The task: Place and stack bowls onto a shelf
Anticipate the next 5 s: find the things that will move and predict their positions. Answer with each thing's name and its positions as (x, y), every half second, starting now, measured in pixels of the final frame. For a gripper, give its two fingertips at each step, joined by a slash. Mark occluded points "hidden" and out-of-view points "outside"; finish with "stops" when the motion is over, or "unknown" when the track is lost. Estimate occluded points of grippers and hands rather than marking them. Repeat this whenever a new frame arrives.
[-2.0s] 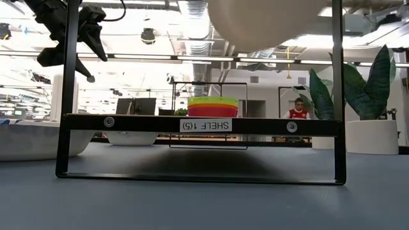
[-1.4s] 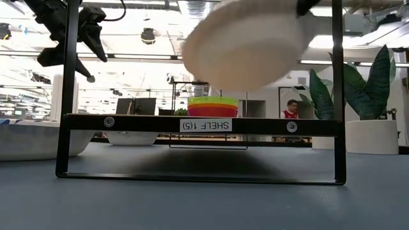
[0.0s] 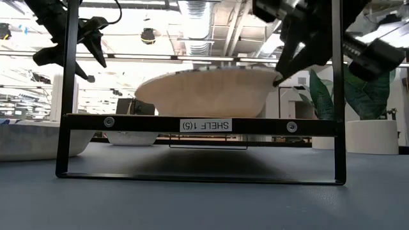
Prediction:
blue-patterned paper bowl: (132, 135) (132, 135) (132, 135) (132, 135) (132, 135) (132, 135) (132, 135) (132, 135) (132, 135) (136, 131) (135, 108)
robot's left gripper: (88, 78)/(105, 67) (88, 78)/(105, 67) (89, 78)/(105, 67) (91, 77)/(106, 65) (101, 88)/(119, 79) (109, 116)/(127, 107) (98, 119)/(118, 112) (105, 134)/(123, 124) (105, 132)/(112, 129) (110, 129)/(110, 129) (110, 98)/(110, 98)
robot's right gripper: (274, 83)/(274, 83) (279, 89)/(272, 85) (277, 89)/(270, 84) (287, 76)/(278, 73) (348, 55)/(340, 59) (351, 47)/(346, 51) (330, 46)/(327, 49) (325, 47)/(322, 49) (323, 46)/(321, 49) (321, 47)/(319, 49) (293, 25)/(294, 28)

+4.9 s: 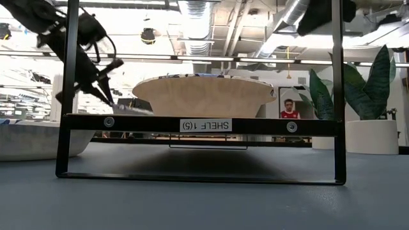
blue-patterned paper bowl: (136, 118) (132, 66) (141, 35) (165, 35) (178, 38) (178, 35) (178, 35) (179, 40) (182, 33) (195, 14) (199, 25)
robot's left gripper: (112, 104)/(112, 104) (105, 64)/(105, 64) (111, 34)/(111, 34) (134, 32)/(134, 32) (146, 31)/(146, 31) (145, 30)/(145, 30) (145, 30)/(145, 30) (147, 34)/(147, 34) (144, 32)/(147, 27) (115, 23)/(120, 6) (110, 29)/(116, 13)
robot's right gripper: (298, 33)/(299, 36) outside/(269, 4) outside/(214, 16) outside/(208, 10) (200, 8)/(207, 27) (217, 7)/(225, 24) (204, 19)/(213, 36) (208, 28)/(208, 28) (209, 24)/(209, 24) outside outside

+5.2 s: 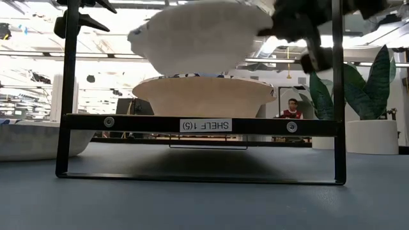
blue-patterned paper bowl: (204, 96) (206, 96) (206, 96) (205, 96) (204, 96) (204, 96) (204, 96) (203, 96) (199, 96) (194, 96) (194, 96)
blue-patterned paper bowl: (199, 38) (217, 65) (216, 63) (218, 62) (219, 61) (219, 61) (219, 61) (217, 64) (207, 75) (196, 87) (194, 89)
robot's left gripper: (110, 29)/(116, 14) (110, 32)/(117, 17) (112, 36)/(119, 22) (112, 36)/(119, 21) (111, 37)/(118, 22) (109, 39)/(116, 25) (108, 40)/(116, 26) (108, 41)/(116, 27) (107, 42)/(115, 29) (108, 43)/(117, 30) (83, 58)/(92, 45)
robot's right gripper: (253, 32)/(253, 33) (271, 63)/(271, 63) (268, 62)/(268, 62) (266, 53)/(272, 70) (271, 48)/(283, 80) (310, 33)/(324, 66) (297, 44)/(298, 46) (288, 56)/(289, 57) (287, 20)/(287, 20) (280, 60)/(280, 61) (279, 32)/(280, 34)

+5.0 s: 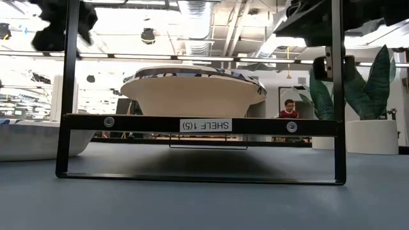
blue-patterned paper bowl: (35, 139) (35, 139) (35, 139) (35, 139) (37, 139) (56, 126) (106, 74) (146, 32) (169, 18) (187, 14) (193, 15)
robot's left gripper: (83, 58)/(92, 45) (68, 92)/(69, 79) (77, 109)/(70, 101) (81, 125)/(70, 118) (65, 147)/(60, 145) (60, 131)/(60, 131) (93, 77)/(93, 77) (129, 37)/(129, 37) (151, 24)/(151, 24) (168, 30)/(168, 30) (171, 27)/(171, 27)
robot's right gripper: (279, 32)/(280, 34) (280, 33)/(281, 39) (280, 34)/(281, 39) (281, 34)/(281, 40) (281, 36)/(282, 41) (281, 41)/(281, 46) (260, 31)/(261, 35) outside outside/(223, 7) outside/(223, 11) (220, 3)/(222, 10)

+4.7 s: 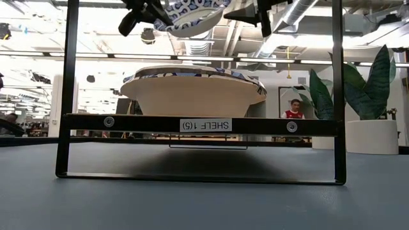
blue-patterned paper bowl: (193, 13) (192, 15) (191, 16) (195, 29) (200, 43) (202, 60) (201, 76) (199, 81) stops
robot's left gripper: (171, 26)/(171, 26) (171, 27)/(171, 27) (152, 17)/(158, 8) (124, 14)/(130, 0) (126, 24)/(133, 11) (127, 25)/(135, 13) (127, 25)/(135, 13) (128, 24)/(134, 10) (73, 21)/outside outside outside
robot's right gripper: outside/(223, 15) (221, 6)/(221, 7) (221, 11)/(221, 11) (251, 16)/(252, 17) (238, 43)/(238, 43) (243, 57)/(246, 61) (236, 50)/(245, 68) (234, 59)/(245, 79) (236, 55)/(247, 77) (241, 50)/(251, 73) (241, 50)/(251, 73)

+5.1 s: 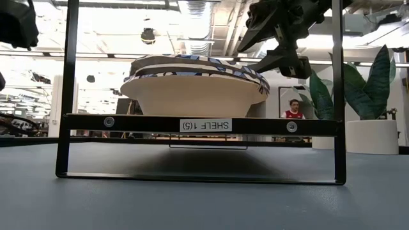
blue-patterned paper bowl: (194, 95) (194, 95) (194, 95) (194, 95) (194, 95) (194, 95) (194, 95) (196, 95) (202, 97) (204, 100) (199, 98)
blue-patterned paper bowl: (196, 89) (196, 89) (196, 89) (196, 89) (196, 89) (196, 89) (196, 89) (197, 88) (202, 89) (205, 93) (199, 91)
blue-patterned paper bowl: hidden hidden hidden hidden (1, 64) (59, 31) (107, 49) (114, 59) (121, 54) (125, 47) (119, 55)
robot's left gripper: outside outside outside outside outside (46, 27)/(46, 27) (69, 43)/(69, 43) (85, 55)/(85, 55) (92, 49)/(92, 49) (90, 42)/(90, 42) (88, 45)/(88, 45)
robot's right gripper: (241, 50)/(251, 73) (242, 51)/(253, 74) (243, 51)/(253, 74) (243, 51)/(253, 74) (240, 57)/(250, 78) (204, 46)/(208, 66) (218, 29)/(223, 50) (238, 18)/(241, 39) (246, 16)/(247, 38) (256, 67)/(260, 85) (247, 71)/(251, 91)

